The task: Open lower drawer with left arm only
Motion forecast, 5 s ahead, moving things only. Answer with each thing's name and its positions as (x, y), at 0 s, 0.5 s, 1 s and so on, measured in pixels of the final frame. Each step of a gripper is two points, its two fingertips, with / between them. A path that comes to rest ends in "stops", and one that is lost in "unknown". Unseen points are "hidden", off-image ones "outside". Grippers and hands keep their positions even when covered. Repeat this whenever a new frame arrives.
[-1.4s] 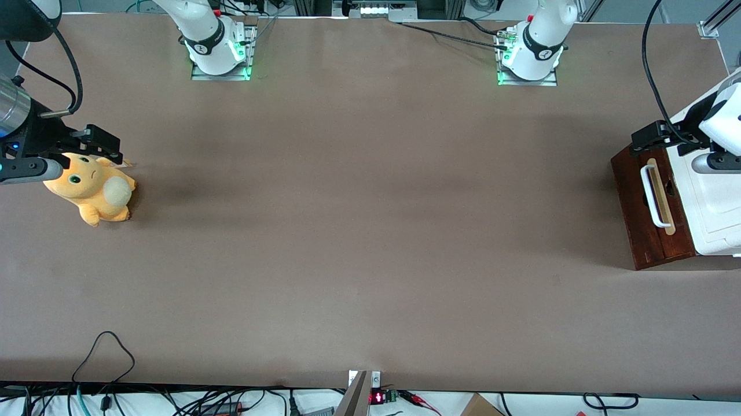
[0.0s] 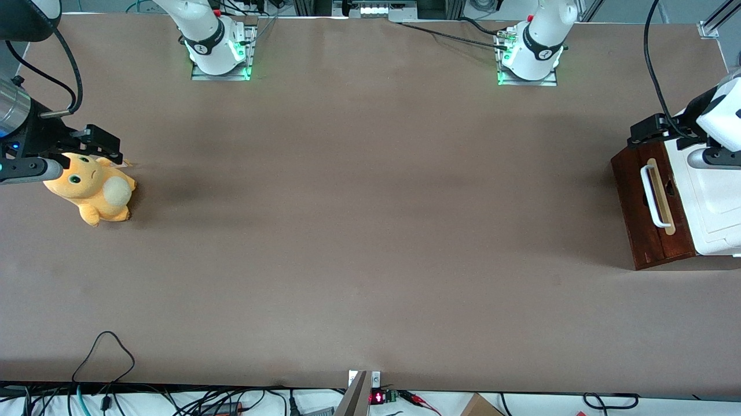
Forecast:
gripper: (630, 145)/(676, 146) (637, 148)/(688, 146) (629, 168)/(677, 154) (625, 177)/(661, 162) (631, 191)/(659, 179) (631, 202)/(654, 192) (642, 201)/(661, 192) (651, 198)/(664, 192) (653, 197)/(663, 192) stops

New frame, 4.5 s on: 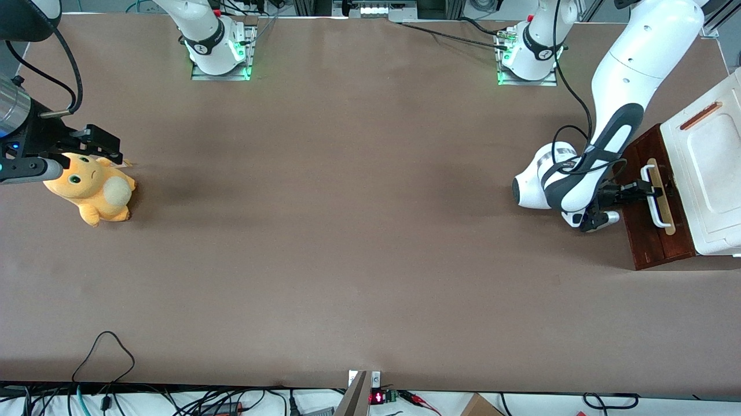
wooden lower drawer with white handle: (688, 196) (688, 196) (686, 197) (675, 197) (664, 198) (649, 199) stops
gripper: (654, 196)/(663, 192) (656, 195)/(662, 193) (657, 195)/(662, 193) (653, 196)/(657, 194) (631, 199)/(635, 197) (615, 201)/(619, 199) (596, 211)/(608, 205) (583, 211)/(612, 202) (572, 201)/(613, 193) (593, 178)/(639, 174) (607, 159)/(654, 161)

